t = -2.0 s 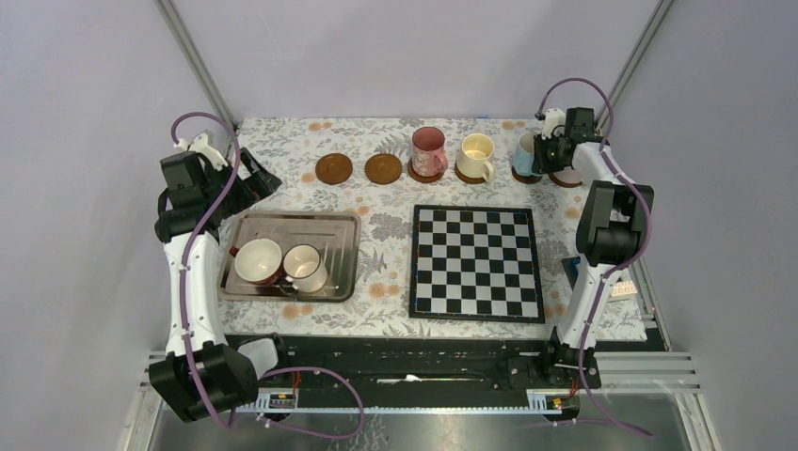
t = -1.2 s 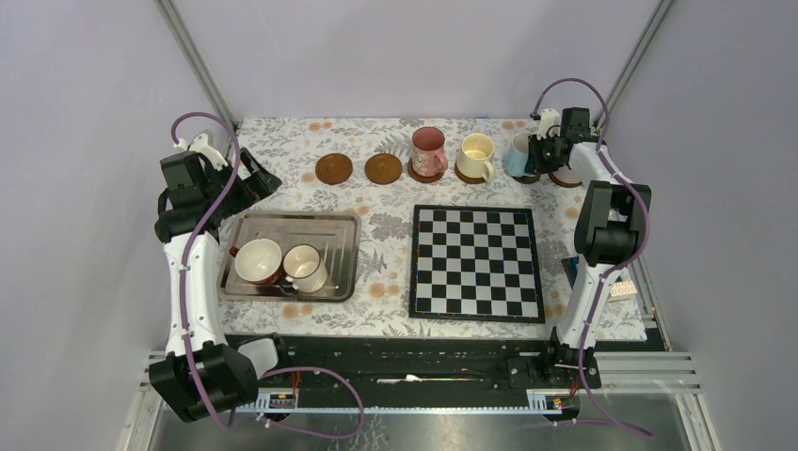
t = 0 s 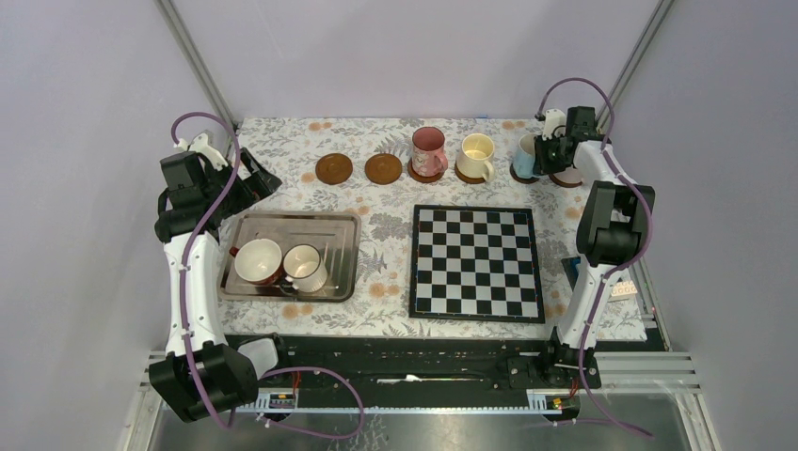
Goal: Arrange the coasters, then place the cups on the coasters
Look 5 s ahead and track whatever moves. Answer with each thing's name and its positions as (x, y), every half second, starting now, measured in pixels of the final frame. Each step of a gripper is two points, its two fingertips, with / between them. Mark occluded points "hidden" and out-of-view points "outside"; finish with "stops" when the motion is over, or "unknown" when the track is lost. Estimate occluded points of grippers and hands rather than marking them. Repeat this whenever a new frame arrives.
robot's right gripper: (535, 171)/(540, 170) (536, 172)/(541, 171) (538, 172)/(542, 171) (536, 169)/(543, 167) (533, 169)/(545, 166) (533, 172)/(547, 168) (536, 175)/(550, 170) stops

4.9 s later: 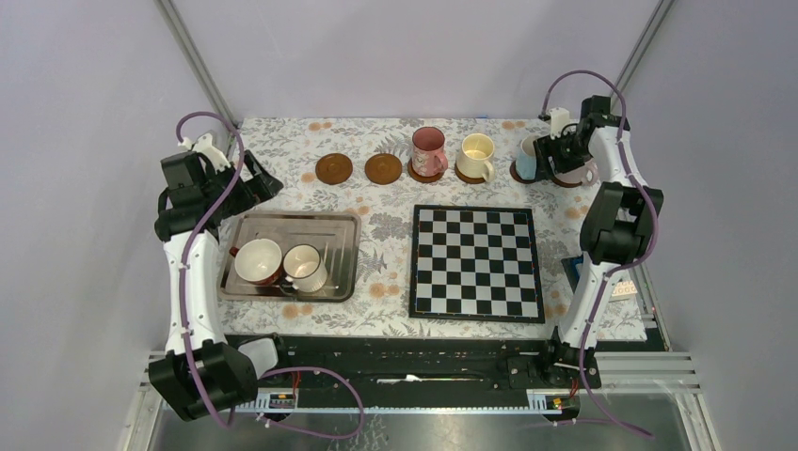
white mug with dark rim: (304, 267) (304, 267) (304, 267) (305, 267) (306, 268) (315, 255) (324, 239) (330, 234) (333, 235) (333, 235) hidden
robot's left gripper: (250, 198)/(281, 183) (249, 209)/(283, 209) (244, 233)/(275, 246) (265, 275)/(279, 286) (282, 283)/(292, 294) (298, 275)/(301, 277) (311, 256)/(315, 257) (321, 260)/(337, 264) (335, 253)/(353, 258) (266, 207)/(298, 199) (245, 215)/(276, 197)
robot's right gripper: (536, 179)/(555, 172) (531, 149)/(553, 137) (473, 196)/(491, 182) (467, 203)/(486, 191) (469, 204)/(490, 192) (469, 202)/(489, 191) (467, 201)/(487, 190) (460, 202)/(479, 190) (442, 202)/(462, 189) (379, 221)/(399, 202) (340, 264)/(357, 243)

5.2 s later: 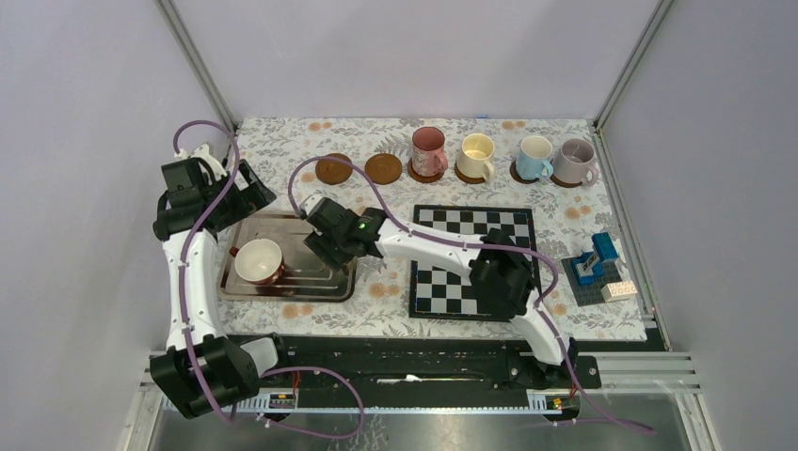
white mug with dark rim: hidden hidden (333, 235) (332, 234) (333, 232) (361, 181) (380, 150) stops
robot's right gripper: (332, 262)/(348, 245) (340, 256)/(349, 247) (350, 255)/(357, 247) (348, 250)/(354, 243) (351, 245)/(354, 242) (370, 193)/(374, 190) (395, 169)/(399, 166) (387, 170)/(391, 168) (390, 175)/(393, 173) stops

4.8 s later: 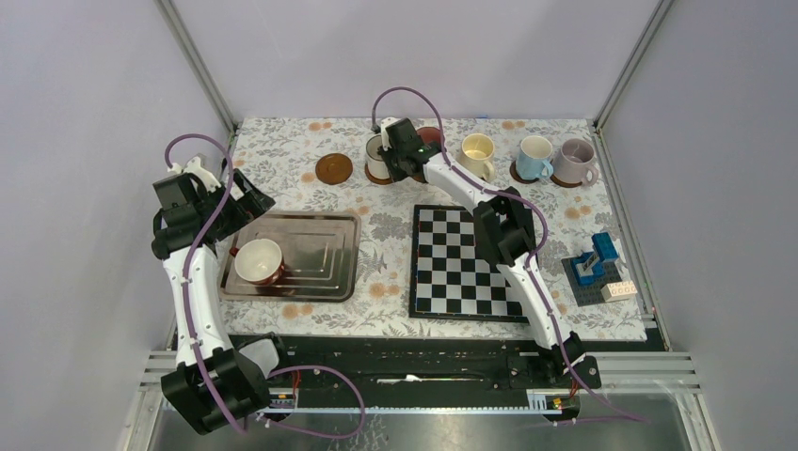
wide red cup with white interior: (258, 262) (258, 262) (258, 262) (258, 262) (258, 262) (258, 262) (259, 262) (267, 262) (276, 262) (286, 263) (293, 263)
robot's left gripper: (244, 219)/(273, 200) (244, 219)/(273, 200) (245, 219)/(276, 206) (230, 225)/(263, 240) (213, 249)/(232, 272) (216, 247)/(225, 274) (229, 246)/(234, 273) (243, 258)/(245, 278) (259, 269)/(262, 278) (271, 275)/(273, 280) (275, 275)/(279, 290)
robot's right gripper: (392, 175)/(396, 172) (385, 168)/(393, 163) (378, 175)/(400, 162) (370, 168)/(394, 150) (375, 186)/(395, 166) (378, 192)/(398, 172) (379, 194)/(398, 174) (381, 197)/(399, 177) (387, 212)/(406, 193) (399, 218)/(417, 198) (406, 221)/(424, 201)

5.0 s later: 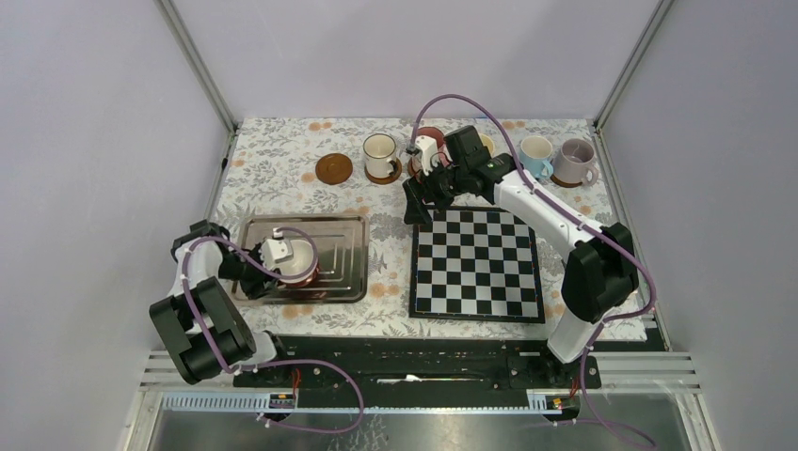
wide red cup with white interior: (293, 263) (297, 259) (289, 229) (297, 176) (306, 159) (322, 156) (328, 155) stops
robot's left gripper: (275, 276)/(279, 290) (281, 280)/(283, 285) (278, 266)/(281, 270) (287, 196)/(292, 197) (306, 177)/(311, 177) (322, 176)/(327, 176) (327, 170)/(332, 169) (335, 173)/(340, 171) stops
robot's right gripper: (406, 220)/(424, 200) (409, 222)/(428, 203) (419, 233)/(436, 214) (426, 241)/(443, 223) (429, 242)/(447, 223) stops

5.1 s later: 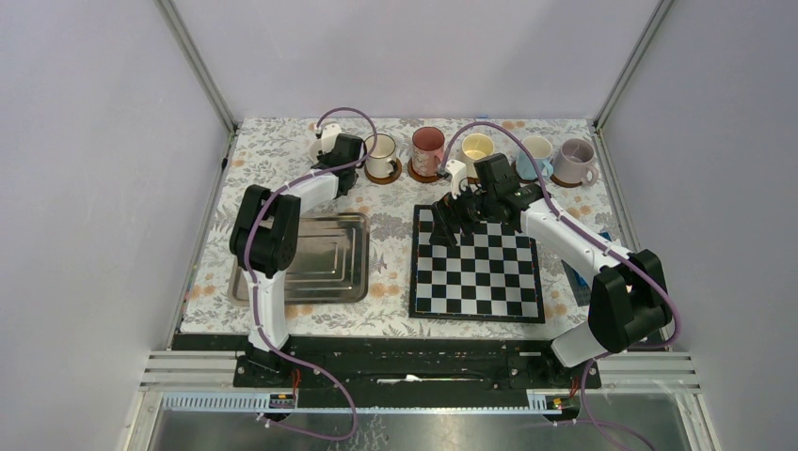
robot's left gripper: (335, 175)/(341, 173) (332, 172)/(345, 168) (333, 173)/(347, 167) (336, 172)/(350, 167) (330, 166)/(351, 158) (312, 150)/(347, 144) (326, 180)/(358, 187) (316, 216)/(345, 231) (275, 238)/(304, 250) (282, 197)/(300, 218) (293, 219)/(299, 230)
robot's right gripper: (431, 241)/(450, 222) (431, 241)/(450, 222) (431, 241)/(450, 222) (431, 241)/(450, 222) (431, 241)/(450, 222) (433, 238)/(452, 219) (478, 208)/(506, 198) (487, 227)/(515, 220) stops

